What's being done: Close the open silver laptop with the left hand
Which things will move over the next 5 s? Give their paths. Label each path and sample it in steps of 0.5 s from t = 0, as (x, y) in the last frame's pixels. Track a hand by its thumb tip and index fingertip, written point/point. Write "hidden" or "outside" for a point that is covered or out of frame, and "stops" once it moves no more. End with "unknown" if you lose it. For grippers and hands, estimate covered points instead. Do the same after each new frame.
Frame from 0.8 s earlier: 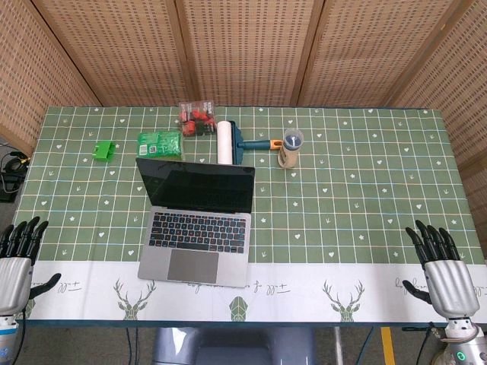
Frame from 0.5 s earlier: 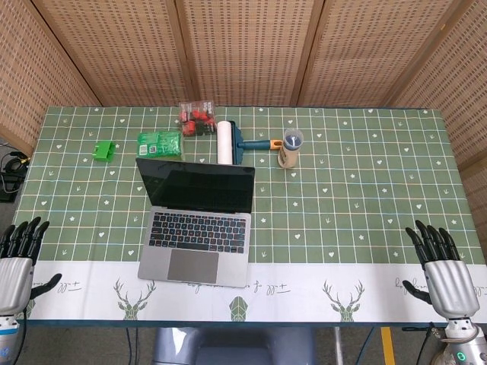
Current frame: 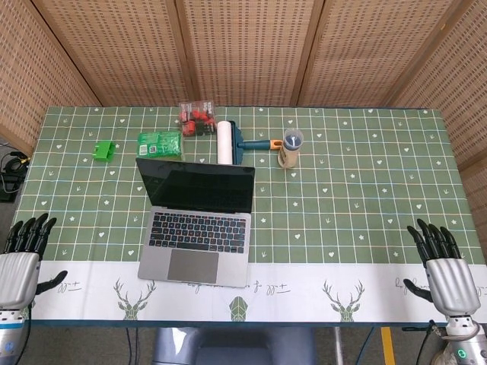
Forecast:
silver laptop: (196, 223) (196, 223) (196, 223) (196, 223) (196, 223) (196, 227) (198, 239) (198, 246) stops
left robot hand: (65, 272)/(55, 219) (99, 211)/(110, 176) (139, 186)/(154, 155) (174, 168)/(190, 140) (179, 172)/(193, 157) (183, 178)/(195, 169) (189, 195)/(202, 191) (182, 224)/(194, 224) (174, 255)/(186, 254) (173, 265)/(183, 267) (164, 269)/(177, 268)
right robot hand: (405, 281)/(409, 227) (412, 275)/(419, 221) (418, 272)/(428, 218) (424, 269)/(436, 215) (425, 268)/(437, 214) (425, 268)/(437, 214) (423, 269)/(435, 215) (421, 271)/(432, 217) (424, 271)/(435, 217) (422, 272)/(433, 217) (419, 275)/(430, 219)

